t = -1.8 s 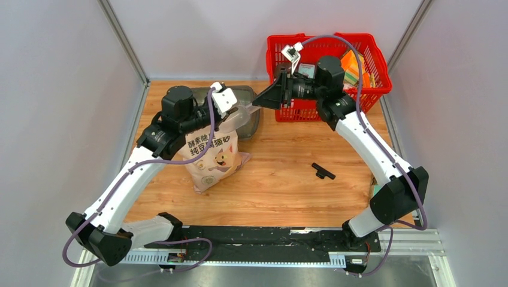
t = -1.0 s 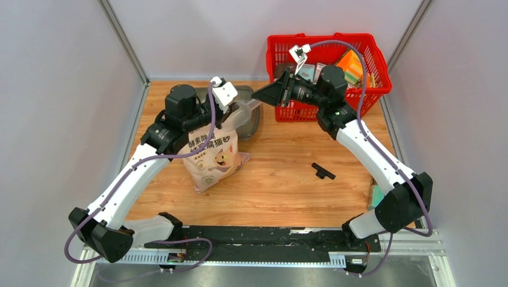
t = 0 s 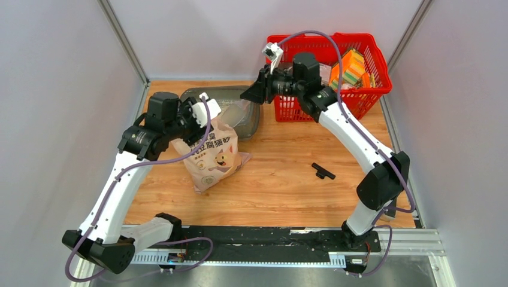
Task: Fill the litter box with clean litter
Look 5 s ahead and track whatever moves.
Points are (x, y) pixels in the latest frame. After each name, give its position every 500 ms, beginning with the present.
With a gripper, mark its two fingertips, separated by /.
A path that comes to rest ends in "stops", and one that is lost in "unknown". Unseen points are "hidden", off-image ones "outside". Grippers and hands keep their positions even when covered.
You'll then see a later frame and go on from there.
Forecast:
clear plastic scoop: (234, 113) (232, 118) (230, 124) hidden hidden hidden hidden hidden (232, 125) (236, 121) (237, 118)
robot's left gripper: (194, 115)/(204, 130) (189, 114)/(198, 128) (199, 129)/(199, 129) (202, 134)/(202, 134) (206, 140)/(206, 140) (209, 140)/(209, 140) (213, 135)/(213, 135) (211, 135)/(211, 135) (205, 136)/(205, 136) (202, 140)/(202, 140) (202, 140)/(202, 140)
robot's right gripper: (242, 95)/(244, 93) (235, 90)/(238, 87) (228, 110)/(231, 107) (229, 121)/(232, 119) (228, 127)/(232, 125) (227, 130)/(232, 128) (229, 129)/(233, 128) (229, 124)/(232, 125) (231, 116)/(234, 119) (242, 105)/(244, 108) (246, 96)/(247, 99)

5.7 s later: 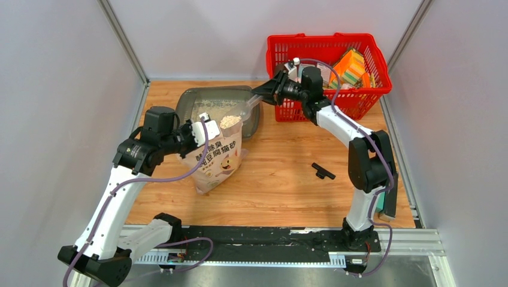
pink cat litter bag: (214, 155) (214, 155) (214, 155) (217, 157) (221, 160) (224, 162) (224, 164) (224, 163) (225, 164) (226, 165) (228, 166)
clear plastic scoop: (239, 114) (242, 97) (245, 81) (259, 92) (276, 111) (298, 136) (314, 155) (317, 152) (320, 149) hidden hidden
robot's left gripper: (201, 139)/(201, 139) (202, 138)/(202, 138) (202, 137)/(202, 137) (204, 137)/(204, 137) (207, 143)/(207, 143) (211, 152)/(211, 152) (213, 148)/(213, 148) (216, 147)/(216, 147) (217, 148)/(217, 148) stops
robot's right gripper: (253, 90)/(254, 93) (257, 72)/(257, 75) (258, 56)/(260, 57) (248, 75)/(251, 72) (258, 77)/(262, 73) (307, 132)/(311, 130) (322, 137)/(325, 139) (327, 135)/(338, 148) (333, 126)/(352, 132) (260, 130)/(275, 118) (247, 148)/(261, 136)

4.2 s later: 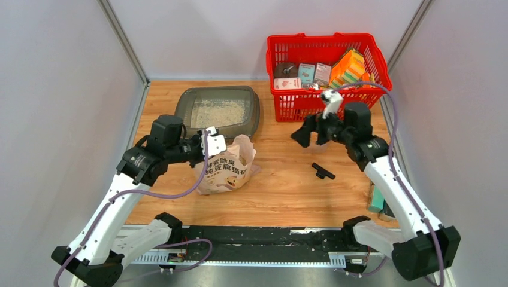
pink cat litter bag: (225, 165) (227, 166) (233, 165) (246, 162) (256, 158) (256, 158) (256, 157) (255, 157) (255, 157) stops
robot's left gripper: (217, 150)/(217, 150) (218, 151)/(218, 151) (221, 149)/(221, 149) (241, 140)/(241, 140) (248, 136)/(248, 136) (247, 136)/(247, 136) (247, 136)/(247, 136) (247, 135)/(247, 135) (247, 135)/(247, 135) (247, 135)/(247, 135) (242, 95)/(242, 96)
robot's right gripper: (293, 135)/(310, 128) (247, 141)/(262, 128) (257, 147)/(261, 144) (280, 141)/(280, 141) (288, 137)/(301, 126) (290, 164)/(299, 146) (277, 156)/(284, 138) (279, 156)/(286, 138) (276, 159)/(281, 145) (271, 155)/(273, 149) (272, 150)/(272, 149)

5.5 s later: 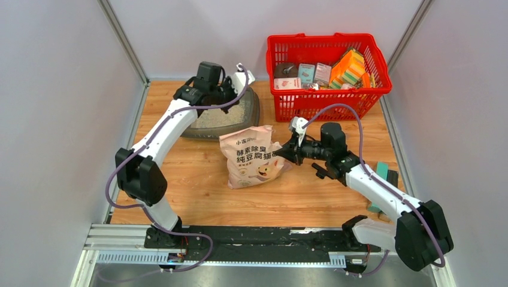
robot's left gripper: (240, 102)/(240, 102) (253, 131)/(253, 131) (265, 139)/(265, 139) (272, 142)/(272, 142) (279, 148)/(279, 148) stops
robot's right gripper: (274, 153)/(274, 152) (274, 154)/(274, 153) (274, 154)/(274, 154) (272, 155)/(273, 154) (273, 154)/(273, 154) (276, 154)/(276, 151) (278, 152)/(279, 147) (280, 150)/(283, 141) (278, 151)/(281, 136) (275, 155)/(276, 144) (272, 152)/(274, 140)

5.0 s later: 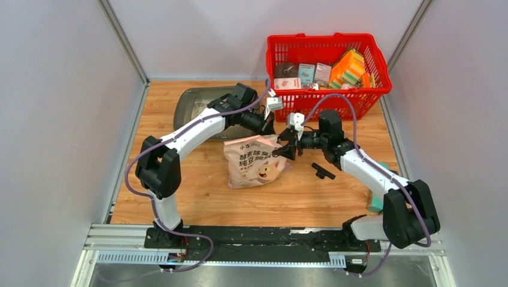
robot's left gripper: (280, 147)/(280, 147) (279, 147)/(279, 147) (254, 117)/(257, 121) (215, 148)/(220, 155) (218, 154)/(224, 168) (230, 144)/(236, 157) (238, 141)/(241, 145) (238, 149)/(242, 152) (244, 151)/(244, 151) (243, 158)/(243, 158) (235, 166)/(236, 163)
robot's right gripper: (272, 152)/(274, 140) (272, 151)/(272, 148) (271, 147)/(271, 146) (272, 145)/(272, 144) (271, 150)/(272, 147) (271, 148)/(272, 145) (271, 145)/(271, 145) (273, 150)/(273, 150) (276, 153)/(276, 153) (277, 156)/(277, 156) (277, 162)/(277, 162)

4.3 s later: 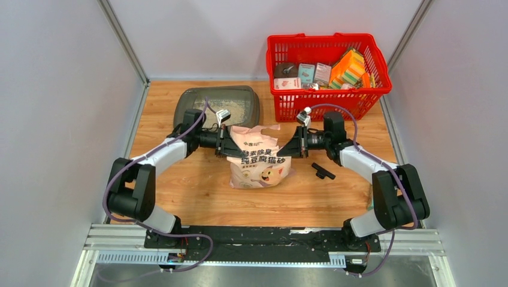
robot's left gripper: (245, 156)/(245, 156) (237, 167)/(237, 167) (228, 158)/(231, 153) (210, 140)/(220, 153) (219, 151)/(229, 152) (228, 151)/(233, 150) (233, 147)/(233, 147) (233, 147)/(233, 147) (231, 147)/(235, 146) (236, 147)/(236, 147) (234, 156)/(234, 156)
robot's right gripper: (277, 153)/(277, 153) (277, 161)/(277, 161) (275, 162)/(275, 162) (274, 159)/(274, 159) (273, 154)/(274, 158) (268, 155)/(270, 157) (268, 148)/(272, 149) (264, 151)/(268, 151) (264, 153)/(264, 153) (266, 150)/(266, 150) (268, 158)/(268, 158)

